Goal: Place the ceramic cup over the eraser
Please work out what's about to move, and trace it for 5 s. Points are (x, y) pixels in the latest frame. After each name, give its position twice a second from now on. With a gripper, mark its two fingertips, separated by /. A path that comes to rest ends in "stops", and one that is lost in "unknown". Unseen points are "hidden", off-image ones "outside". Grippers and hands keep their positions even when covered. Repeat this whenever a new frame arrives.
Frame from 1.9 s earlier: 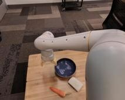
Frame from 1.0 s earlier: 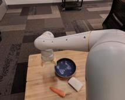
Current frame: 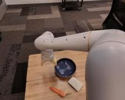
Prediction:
robot's right gripper: (44, 65)/(56, 64) (44, 65)/(56, 64) (44, 65)/(56, 64) (44, 65)/(56, 64) (44, 65)/(56, 64) (44, 65)/(56, 64) (47, 64)/(59, 63) (65, 61)/(77, 63) (73, 61)/(85, 64) (75, 62)/(88, 65) (86, 60)/(98, 65)

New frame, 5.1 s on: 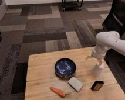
white ceramic cup: (97, 69) (97, 69) (97, 69) (96, 69) (96, 67) (96, 66) (98, 71) (101, 77) (102, 81) (102, 82) (101, 83)
robot's right gripper: (88, 59)/(100, 64) (96, 59)/(109, 64) (93, 62)/(105, 65) (97, 66)/(101, 67) (98, 64)/(99, 64) (99, 61)/(100, 61) (102, 63)/(104, 64) (106, 71)/(107, 72) (106, 76)/(107, 77) (108, 77)/(109, 77) (107, 78)/(108, 78)

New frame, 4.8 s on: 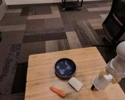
white ceramic cup: (102, 82) (100, 85) (97, 87) (95, 87) stops
robot's right gripper: (107, 77)/(109, 78) (106, 80)/(107, 80) (102, 82)/(103, 83) (98, 82)/(100, 83) (97, 82)/(99, 83) (97, 82)/(99, 83) (94, 81)/(102, 85) (90, 79)/(107, 87) stops

